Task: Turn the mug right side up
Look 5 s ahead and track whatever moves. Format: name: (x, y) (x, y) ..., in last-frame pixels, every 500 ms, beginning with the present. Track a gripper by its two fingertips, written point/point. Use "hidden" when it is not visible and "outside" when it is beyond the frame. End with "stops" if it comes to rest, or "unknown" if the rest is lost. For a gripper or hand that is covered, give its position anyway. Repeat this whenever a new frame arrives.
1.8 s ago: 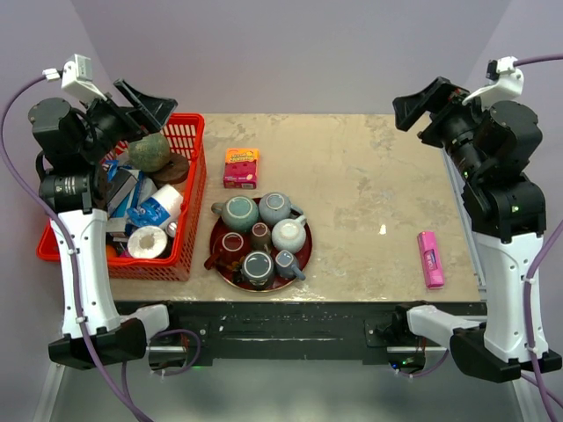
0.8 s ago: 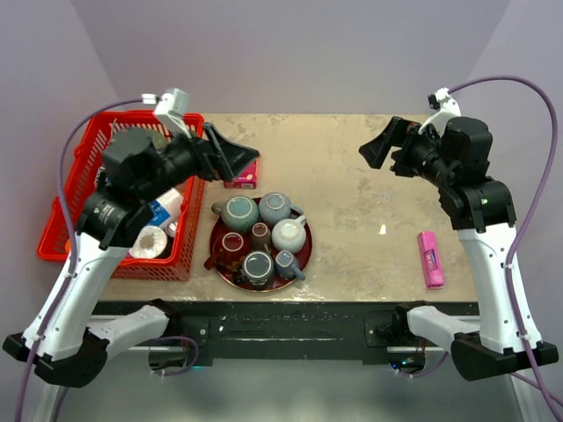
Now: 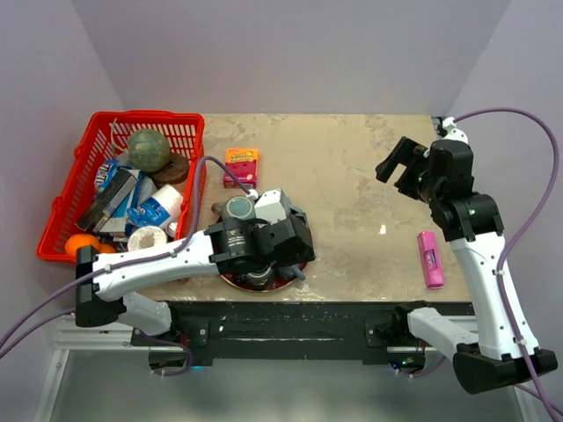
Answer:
small blue-gray mug: (287, 265) hidden hidden (287, 265) (287, 265) (287, 264) (294, 259) (305, 202) (306, 158) (321, 148) (320, 146)
robot's left gripper: (277, 255)/(311, 249) (288, 276)/(312, 265) (290, 277)/(308, 266) (290, 274)/(297, 269) (293, 273)/(297, 270) (291, 271)/(295, 268) (300, 265)/(304, 262) (311, 217)/(315, 215) (303, 168)/(307, 166) (319, 159)/(322, 158) (320, 163)/(322, 161)
robot's right gripper: (379, 167)/(410, 181) (380, 184)/(411, 199) (383, 190)/(413, 206) (382, 192)/(412, 208) (382, 193)/(412, 208) (382, 192)/(412, 208) (377, 190)/(406, 206) (359, 179)/(382, 192) (330, 177)/(337, 187) (320, 171)/(322, 175) (321, 165)/(322, 168)

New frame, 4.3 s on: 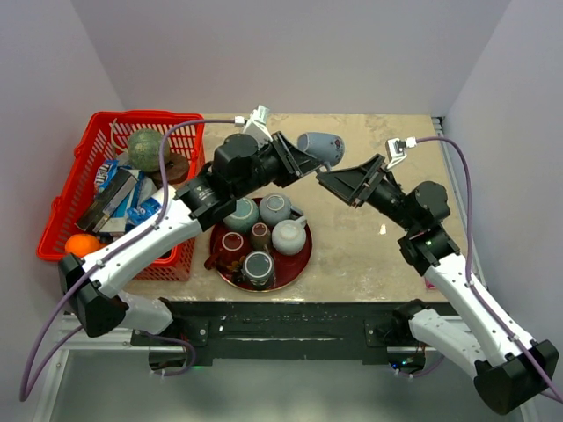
small blue-gray mug: (321, 149) (320, 147) (319, 145) (323, 145) (333, 144) (333, 162) hidden hidden (330, 154) stops
robot's left gripper: (318, 163)/(321, 161) (318, 157)/(321, 156) (318, 165)/(320, 164) (312, 172)/(324, 164) (280, 184)/(303, 181) (244, 208)/(275, 208) (228, 220)/(260, 220) (219, 232)/(252, 233) (220, 245)/(251, 252) (236, 265)/(264, 280) (242, 270)/(267, 287)
robot's right gripper: (318, 174)/(320, 179) (322, 167)/(323, 171) (323, 162)/(323, 163) (324, 161)/(325, 162) (332, 156)/(335, 158) (333, 171)/(337, 171) (329, 167)/(332, 167) (319, 162)/(340, 163) (326, 159)/(356, 165) (332, 183)/(362, 189) (337, 187)/(368, 193)

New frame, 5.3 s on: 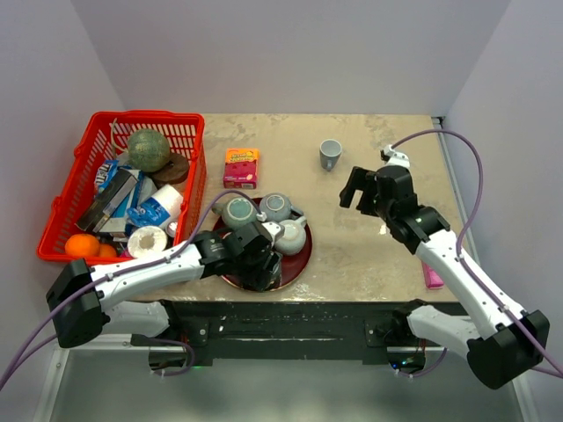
dark gray mug: (265, 268) (269, 266) (268, 265) (266, 263) (280, 252) (295, 233) (311, 192) (325, 163) (330, 160) (327, 156) (328, 151)
robot's left gripper: (249, 272)/(268, 284) (254, 274)/(265, 281) (251, 277)/(257, 281) (249, 276)/(252, 278) (256, 275)/(260, 277) (285, 245)/(289, 247) (293, 198)/(297, 199) (315, 187)/(318, 189) (320, 189)/(321, 191) (321, 185)/(322, 187) (320, 181)/(322, 183)
robot's right gripper: (342, 194)/(372, 200) (345, 201)/(376, 207) (346, 201)/(377, 208) (347, 201)/(377, 209) (345, 202)/(375, 210) (343, 184)/(373, 191) (346, 183)/(366, 174) (326, 196)/(336, 185) (328, 192)/(331, 184) (328, 185)/(329, 181) (325, 178)/(326, 178)

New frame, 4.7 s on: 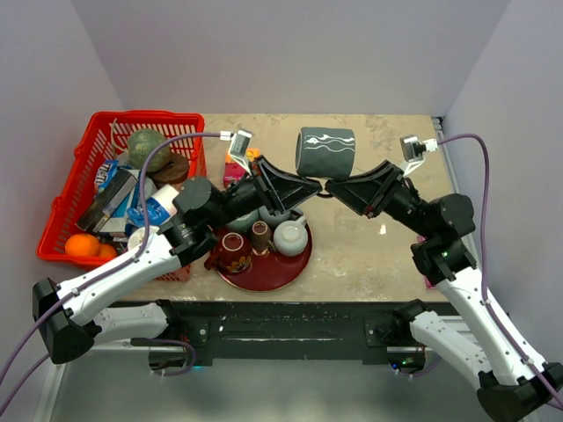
dark gray mug: (325, 154) (330, 149) (335, 144) (363, 130) (364, 144) (366, 159) (357, 153) stops
robot's left gripper: (320, 184)/(321, 186) (321, 180)/(322, 182) (313, 189)/(329, 201) (279, 194)/(307, 197) (260, 204)/(291, 208) (256, 208)/(288, 213) (258, 215)/(289, 221) (259, 218)/(290, 225) (251, 221)/(282, 228) (215, 244)/(248, 250) (211, 242)/(242, 251)
robot's right gripper: (327, 184)/(327, 181) (325, 178)/(326, 177) (331, 173)/(332, 174) (361, 155)/(366, 156) (375, 176)/(379, 177) (368, 170)/(372, 170) (360, 163)/(364, 162) (358, 155)/(368, 154) (353, 150)/(384, 153) (350, 177)/(380, 182) (349, 185)/(379, 190)

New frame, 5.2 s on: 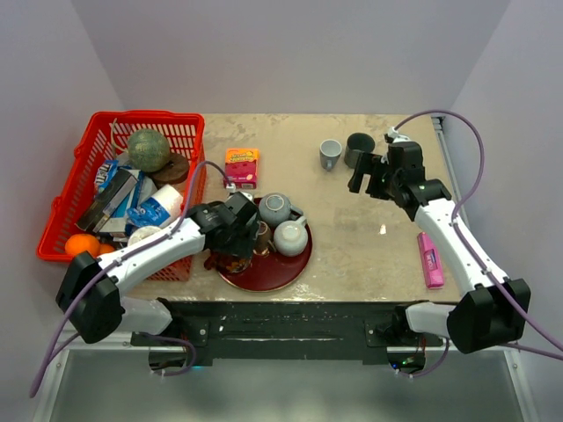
dark red floral mug: (231, 251) (235, 256) (238, 258) (241, 259) (239, 259) (256, 236) (292, 196) (323, 159) (332, 145) (328, 142) (328, 139)
robot's left gripper: (214, 244)/(244, 253) (219, 257)/(246, 264) (226, 266)/(245, 270) (227, 271)/(238, 274) (226, 272)/(231, 273) (240, 252)/(245, 253) (273, 220)/(277, 220) (312, 181)/(316, 181) (323, 174)/(326, 174) (321, 171)/(323, 172) (315, 169)/(330, 176)
robot's right gripper: (350, 184)/(380, 190) (352, 187)/(382, 193) (352, 190)/(382, 196) (352, 190)/(382, 196) (351, 192)/(380, 198) (348, 193)/(376, 199) (332, 186)/(350, 184) (322, 198)/(329, 185) (319, 187)/(322, 179) (322, 179)/(322, 178) (321, 176)/(322, 176)

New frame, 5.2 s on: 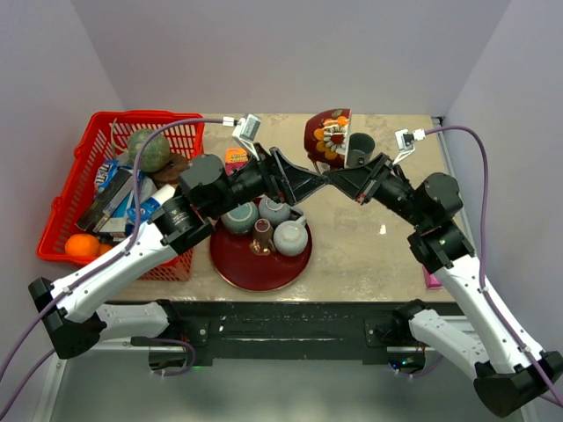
dark red floral mug: (328, 138) (372, 128) (401, 134) (407, 152) (403, 156) (396, 157) stops
robot's left gripper: (308, 171)/(327, 178) (276, 182)/(304, 188) (264, 190)/(294, 198) (260, 197)/(291, 206) (259, 200)/(290, 209) (259, 201)/(290, 210) (262, 197)/(293, 205) (261, 203)/(292, 212) (252, 226)/(283, 231) (243, 235)/(273, 228) (247, 233)/(271, 225)
robot's right gripper: (325, 172)/(326, 172) (361, 155)/(366, 156) (401, 158)/(406, 160) (399, 176)/(403, 178) (394, 173)/(398, 175) (389, 176)/(394, 177) (386, 165)/(398, 170) (389, 146)/(413, 156) (373, 175)/(396, 186) (366, 192)/(389, 203) (366, 195)/(389, 204)

